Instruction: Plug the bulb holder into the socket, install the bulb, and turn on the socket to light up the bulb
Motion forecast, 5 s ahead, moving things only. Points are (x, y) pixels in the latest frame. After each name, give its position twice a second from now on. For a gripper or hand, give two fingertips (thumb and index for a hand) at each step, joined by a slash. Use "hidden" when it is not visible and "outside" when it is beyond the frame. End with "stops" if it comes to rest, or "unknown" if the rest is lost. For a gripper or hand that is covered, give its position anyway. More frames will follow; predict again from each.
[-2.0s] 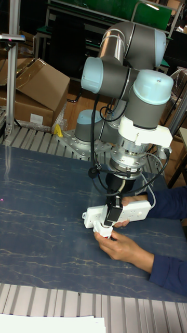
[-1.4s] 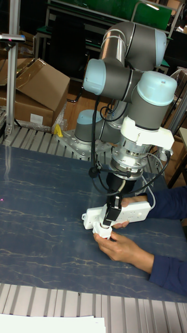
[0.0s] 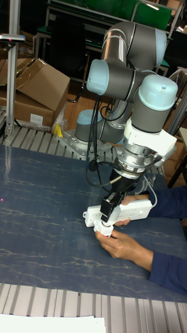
white power strip: (118, 213) (119, 211) (120, 209) (121, 207) (122, 206) (123, 206) (122, 207) (122, 208) (122, 210) stops
white bulb holder with red switch: (103, 229) (104, 227) (104, 224) (105, 222) (106, 221) (107, 221) (106, 222) (106, 223) (105, 224) stops
white light bulb: (111, 214) (111, 213) (111, 210) (111, 208) (112, 207) (112, 207) (111, 207) (111, 209) (111, 210) stops
black two-finger gripper: (104, 222)/(115, 211) (103, 219)/(116, 210) (103, 216)/(118, 209) (102, 212)/(119, 208) (103, 210)/(120, 209) (103, 208)/(120, 210) (102, 208)/(120, 211) (99, 209)/(121, 211) (94, 210)/(125, 210) (99, 215)/(124, 211) (104, 221)/(122, 213)
hand on the left: (112, 232)/(96, 232) (112, 230)/(97, 230) (113, 227)/(97, 227) (114, 225)/(98, 225) (115, 224)/(99, 224) (115, 224)/(100, 224) (115, 225)/(99, 225) (114, 226)/(98, 226) (114, 227)/(98, 227) (114, 227)/(97, 228) (114, 228)/(97, 229)
hand on the right: (123, 203)/(115, 224) (124, 201)/(116, 222) (125, 199)/(117, 220) (126, 197)/(118, 218) (127, 196)/(120, 217) (128, 195)/(121, 217) (126, 196)/(120, 218) (126, 197)/(120, 219) (126, 198)/(119, 220) stops

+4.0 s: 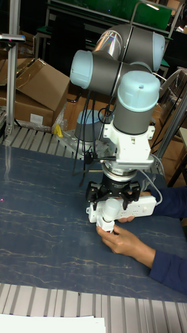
black two-finger gripper: (94, 210)/(125, 210) (99, 215)/(124, 211) (104, 221)/(122, 213) (108, 223)/(123, 213) (110, 225)/(121, 211) (110, 224)/(120, 211) (108, 222)/(118, 210) (107, 221)/(116, 209) (105, 219)/(116, 209) (104, 218)/(118, 209) (103, 217)/(118, 210)

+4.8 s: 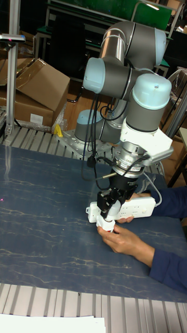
white power strip: (121, 210) (122, 210) (122, 211) (122, 211) (122, 211) (122, 211) (122, 212) (122, 214) (125, 216) (127, 218) (127, 218)
white bulb holder with red switch: (105, 224) (105, 224) (105, 225) (105, 225) (105, 225) (106, 226) (107, 227) (106, 229) (106, 231) stops
white light bulb: (112, 210) (111, 210) (111, 210) (110, 211) (110, 211) (111, 212) (113, 213) (114, 215) (112, 217) stops
black two-finger gripper: (103, 217)/(118, 209) (102, 216)/(118, 211) (101, 214)/(118, 214) (100, 213)/(117, 217) (100, 214)/(117, 218) (98, 215)/(122, 217) (99, 216)/(126, 215) (104, 217)/(130, 213) (108, 224)/(128, 214) (111, 229)/(126, 215) (110, 228)/(122, 214)
hand on the left: (114, 227)/(98, 227) (114, 227)/(98, 228) (114, 228)/(98, 228) (114, 228)/(98, 228) (114, 229)/(98, 229) (115, 229)/(98, 229) (115, 230)/(98, 230) (115, 232)/(97, 231) (115, 233)/(97, 232) stops
hand on the right: (126, 199)/(118, 221) (126, 199)/(118, 221) (125, 199)/(118, 221) (125, 200)/(119, 222) (125, 200)/(119, 222) (127, 200)/(119, 222) (129, 200)/(119, 223) (129, 202)/(119, 225) (131, 206)/(121, 228) (133, 209)/(122, 230) (133, 209)/(123, 230)

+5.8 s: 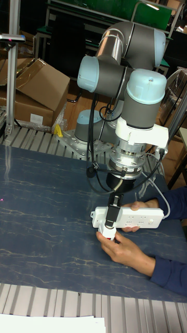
white power strip: (128, 218) (127, 217) (126, 217) (125, 216) (124, 214) (124, 215) (124, 216) (123, 217) (123, 217) (122, 217) (118, 218)
white bulb holder with red switch: (107, 232) (107, 231) (107, 231) (107, 230) (106, 229) (105, 229) (105, 230) (104, 231) (104, 231) (105, 231) (100, 232)
white light bulb: (112, 217) (112, 217) (113, 216) (113, 216) (113, 214) (112, 216) (110, 217) (109, 218) (109, 218) (110, 218) (107, 219)
black two-finger gripper: (109, 226)/(114, 213) (108, 226)/(115, 213) (108, 225)/(116, 213) (107, 224)/(118, 213) (104, 222)/(119, 213) (102, 221)/(118, 217) (101, 221)/(118, 221) (99, 220)/(117, 225) (98, 221)/(120, 226) (98, 222)/(123, 226) (97, 220)/(115, 223)
hand on the left: (116, 233)/(97, 233) (116, 233)/(98, 233) (115, 233)/(98, 233) (115, 233)/(99, 232) (115, 232)/(98, 231) (114, 233)/(98, 232) (113, 233)/(97, 233) (112, 234)/(96, 234) (113, 234)/(96, 234) (113, 233)/(96, 234) (109, 234)/(92, 236)
hand on the right: (134, 208)/(123, 230) (133, 208)/(123, 229) (131, 207)/(122, 229) (130, 207)/(122, 228) (129, 206)/(121, 226) (128, 207)/(120, 227) (127, 207)/(120, 227) (126, 208)/(120, 228) (128, 208)/(120, 228) (129, 208)/(120, 228) (133, 209)/(131, 225)

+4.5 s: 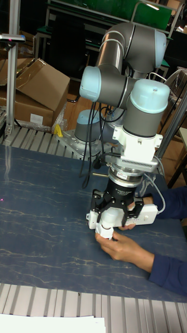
white power strip: (122, 217) (118, 218) (114, 220) (108, 219) (101, 218) (95, 218) (93, 217) stops
white bulb holder with red switch: (105, 231) (100, 232) (96, 233) (88, 231) (79, 228) (70, 225) (68, 225) (68, 225) (68, 225) stops
white light bulb: (110, 218) (107, 219) (103, 221) (95, 217) (86, 212) (76, 207) (75, 206) (75, 206) (74, 207) (74, 207) (74, 208)
black two-finger gripper: (98, 222)/(123, 226) (97, 220)/(115, 223) (97, 217)/(107, 219) (96, 215)/(102, 216) (94, 213)/(99, 214) (92, 211)/(95, 212) (92, 211)/(95, 212) (92, 212)/(95, 212) (93, 212)/(96, 213) (94, 213)/(97, 213) (95, 213)/(98, 214)
hand on the left: (113, 233)/(96, 234) (109, 234)/(92, 236) (104, 235)/(87, 237) (99, 235)/(80, 239) (93, 235)/(73, 241) (87, 234)/(65, 242) (98, 234)/(83, 243) (113, 235)/(108, 243) (125, 233)/(124, 241) (133, 228)/(128, 236) (141, 223)/(131, 232)
hand on the right: (129, 208)/(120, 228) (133, 209)/(131, 225) (137, 210)/(143, 222) (129, 211)/(133, 218) (117, 212)/(117, 213) (105, 213)/(102, 207) (102, 214)/(98, 206) (102, 214)/(98, 206) (102, 213)/(97, 206) (100, 212)/(95, 206) (99, 212)/(92, 206)

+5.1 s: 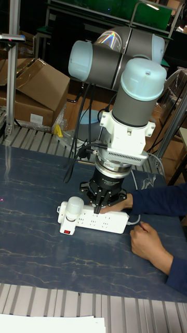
black two-finger gripper: (95, 213)/(98, 214) (99, 215)/(101, 215) (102, 217)/(105, 217) (103, 217)/(105, 218) (103, 218)/(106, 218) (103, 219)/(106, 219) (103, 219)/(106, 220) (103, 221)/(106, 221) (104, 222)/(106, 223) (107, 226)/(110, 226) (113, 230)/(115, 230)
hand on the left: (141, 223)/(131, 232) (141, 223)/(132, 231) (142, 223)/(132, 231) (142, 223)/(133, 231) (143, 223)/(133, 231) (143, 223)/(133, 231) (144, 224)/(134, 231) stops

